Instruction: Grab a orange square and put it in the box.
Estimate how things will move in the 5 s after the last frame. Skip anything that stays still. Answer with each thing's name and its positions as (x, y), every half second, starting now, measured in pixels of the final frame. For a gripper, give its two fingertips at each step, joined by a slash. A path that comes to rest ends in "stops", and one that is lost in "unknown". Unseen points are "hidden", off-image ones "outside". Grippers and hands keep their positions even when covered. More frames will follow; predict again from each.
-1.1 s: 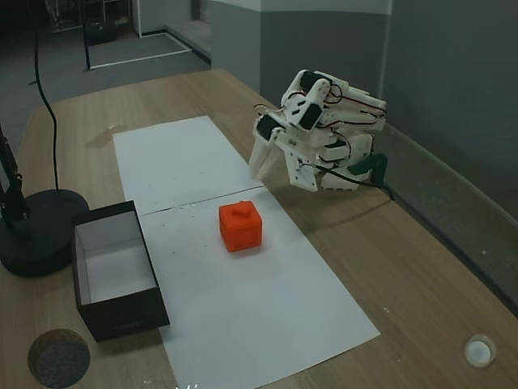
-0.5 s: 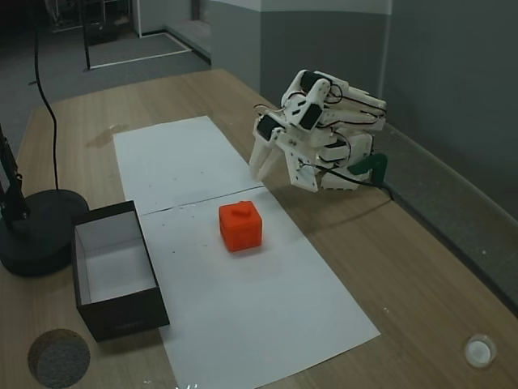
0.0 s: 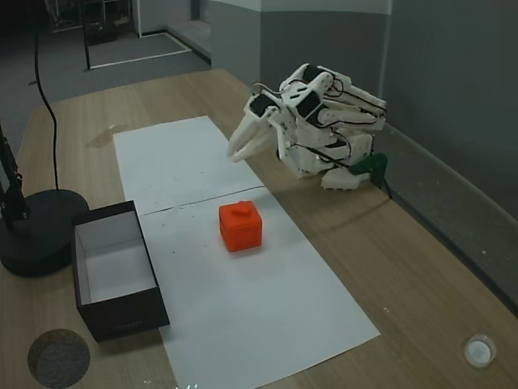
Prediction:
orange cube: (240, 226) (240, 226) (242, 226) (243, 225) (219, 219) (157, 204) (106, 202) (102, 250) (107, 273) stops
white robot gripper: (228, 155)/(233, 160) (222, 110)/(248, 145) (223, 155)/(249, 173) (224, 200)/(251, 201) (198, 218)/(229, 212) (134, 196)/(173, 197) (82, 189)/(127, 195) (80, 232)/(122, 235) (93, 199)/(136, 206) (163, 81)/(169, 91) (227, 50)/(230, 57)

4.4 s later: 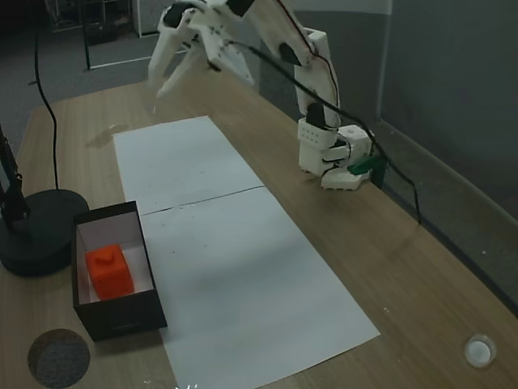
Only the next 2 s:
white robot gripper: (151, 87)/(157, 97) (214, 56)/(218, 64) (278, 25)/(278, 31) (284, 30)/(283, 35) (275, 43)/(275, 49)

